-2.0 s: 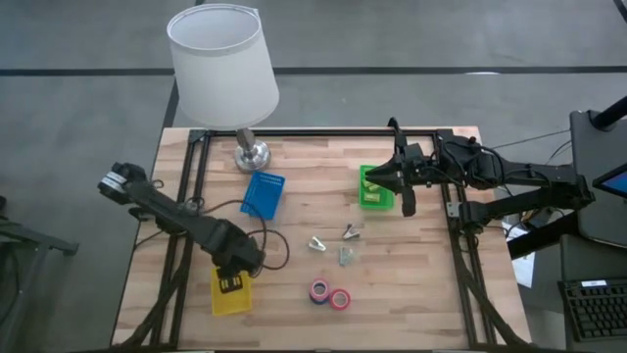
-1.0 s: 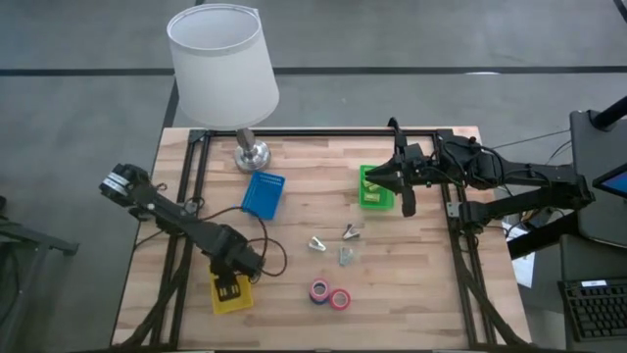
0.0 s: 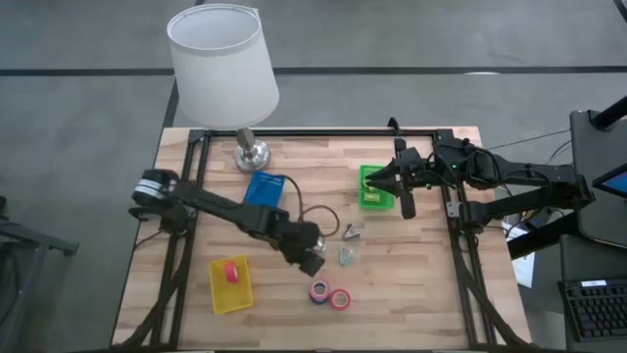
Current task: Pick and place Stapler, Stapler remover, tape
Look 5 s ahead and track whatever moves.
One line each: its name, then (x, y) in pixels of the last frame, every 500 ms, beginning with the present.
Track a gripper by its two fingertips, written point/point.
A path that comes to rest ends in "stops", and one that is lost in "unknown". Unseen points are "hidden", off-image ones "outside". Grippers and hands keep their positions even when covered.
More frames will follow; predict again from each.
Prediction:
pink tape roll: (319, 288) (319, 288) (323, 288) (326, 284) (329, 279) (330, 277) (329, 277) (326, 273) (298, 275) (253, 277) (236, 264)
robot's left gripper: (307, 266)/(314, 272) (311, 279)/(318, 285) (320, 274)/(320, 274) (323, 267)/(324, 270) (327, 255)/(324, 271) (331, 263)/(327, 279) (330, 271)/(328, 280) (321, 269)/(322, 276) (289, 271)/(294, 275) (245, 290)/(251, 292) (227, 263)/(235, 263)
robot's right gripper: (366, 183)/(365, 179) (366, 183)/(366, 180) (370, 192)/(370, 188) (377, 206)/(377, 204) (375, 203)/(375, 201) (375, 202)/(375, 200) (375, 201)/(375, 199) (373, 198)/(373, 196) (369, 192)/(369, 190) stops

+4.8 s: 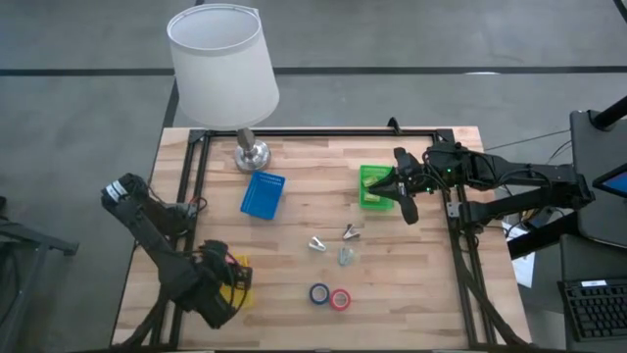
robot's left gripper: (228, 267)/(235, 268) (238, 266)/(245, 267) (231, 268)/(239, 269) (237, 270)/(244, 270) (237, 269)/(244, 270) (220, 269)/(227, 271) (231, 272)/(245, 276) (232, 268)/(250, 273) (284, 250)/(299, 259) (305, 268)/(316, 280) (311, 279)/(319, 292)

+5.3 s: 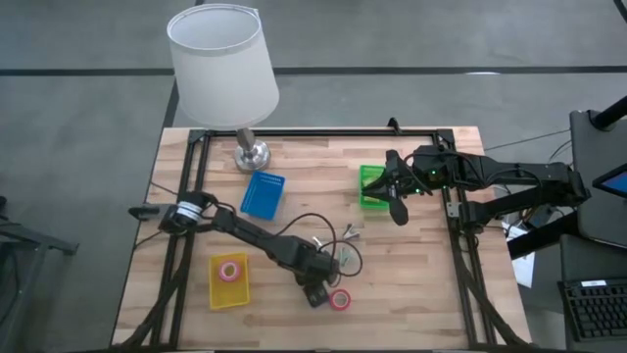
robot's left gripper: (312, 286)/(314, 289) (294, 281)/(296, 284) (243, 290)/(244, 292) (225, 289)/(226, 291) (225, 283)/(228, 285) (221, 279)/(228, 285) (272, 259)/(279, 264) (288, 236)/(295, 240) (285, 238)/(289, 245) (281, 236)/(284, 244) (281, 235)/(285, 243)
robot's right gripper: (362, 194)/(362, 192) (362, 194)/(362, 192) (362, 193)/(362, 191) (362, 193)/(361, 191) (362, 193)/(362, 191) (362, 193)/(361, 191) (363, 195)/(363, 193) (365, 236)/(366, 233) (347, 281)/(354, 276) (345, 296)/(352, 292) (341, 298)/(347, 295)

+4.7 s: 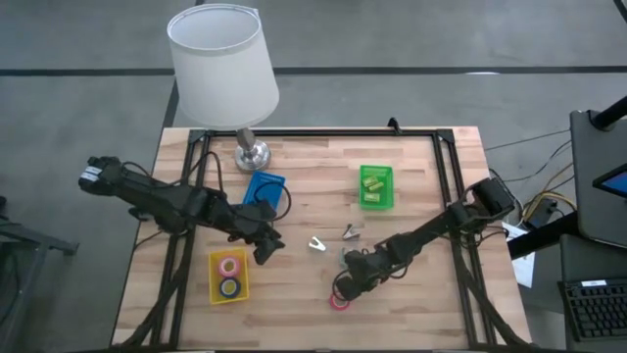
red tape roll: (340, 299) (330, 301) (304, 262) (303, 235) (300, 229) (293, 233) (265, 251) (241, 272) (230, 287) stops
robot's left gripper: (281, 236)/(284, 244) (281, 234)/(285, 243) (280, 237)/(285, 244) (285, 230)/(290, 235) (288, 223)/(297, 231) (292, 227)/(295, 231) (266, 244)/(268, 249) (219, 267)/(222, 271) (220, 285)/(224, 287) stops
robot's right gripper: (346, 297)/(352, 294) (335, 298)/(337, 297) (310, 259)/(311, 258) (310, 229)/(312, 228) (305, 227)/(306, 225) (305, 226)/(306, 225) (301, 232)/(307, 225) (299, 231)/(307, 221) (299, 224)/(307, 213) stops

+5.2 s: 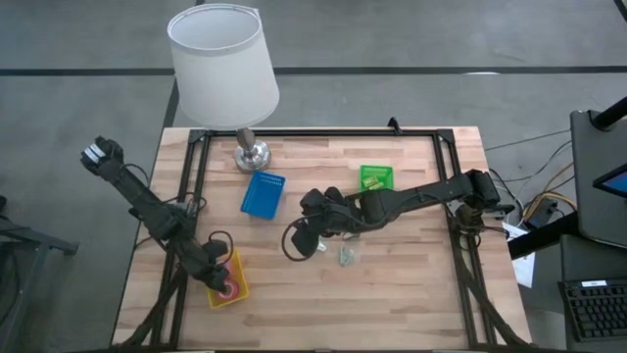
light teal staple remover: (346, 256) (346, 256) (346, 256) hidden hidden hidden hidden hidden (282, 218) (279, 213) (276, 210)
robot's left gripper: (214, 288)/(223, 293) (218, 287)/(226, 292) (258, 245)/(255, 247) (261, 220)/(252, 230) (269, 224)/(263, 235) (271, 221)/(265, 232) (272, 223)/(269, 235) (267, 220)/(272, 229) (269, 215)/(274, 221) (279, 216)/(284, 223) (279, 215)/(282, 219)
robot's right gripper: (294, 224)/(302, 214) (294, 228)/(301, 217) (326, 249)/(333, 238) (348, 256)/(358, 249) (348, 258)/(355, 255) (348, 256)/(351, 255) (337, 252)/(337, 252) (302, 227)/(302, 226) (291, 214)/(291, 214) (288, 211)/(288, 211) (283, 208)/(283, 208)

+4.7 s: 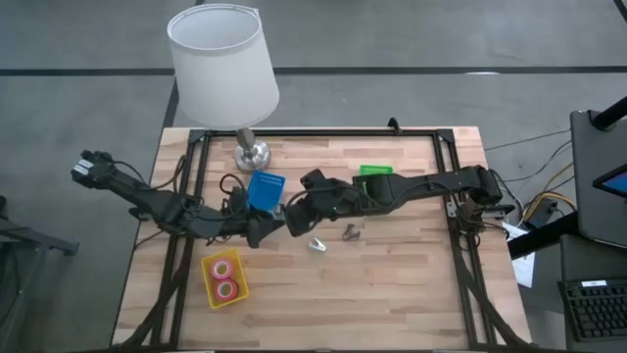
light teal staple remover: (278, 212) (275, 208) (267, 204) (257, 198) (252, 193) hidden hidden hidden hidden (267, 201) (267, 201)
robot's left gripper: (279, 215)/(284, 222) (279, 215)/(280, 217) (273, 215)/(274, 216) (248, 201)/(250, 202) (258, 196)/(260, 196) (260, 198)/(263, 198) (261, 202)/(265, 203) (263, 209)/(271, 212) (266, 234)/(273, 238) (275, 232)/(276, 238) (274, 234)/(272, 241)
robot's right gripper: (286, 209)/(286, 209) (283, 208)/(283, 208) (286, 211)/(287, 210) (287, 217)/(295, 210) (291, 219)/(298, 212) (297, 221)/(303, 213) (298, 223)/(303, 217) (298, 223)/(303, 217) (301, 223)/(305, 218) (330, 228)/(333, 224) (353, 242)/(355, 240)

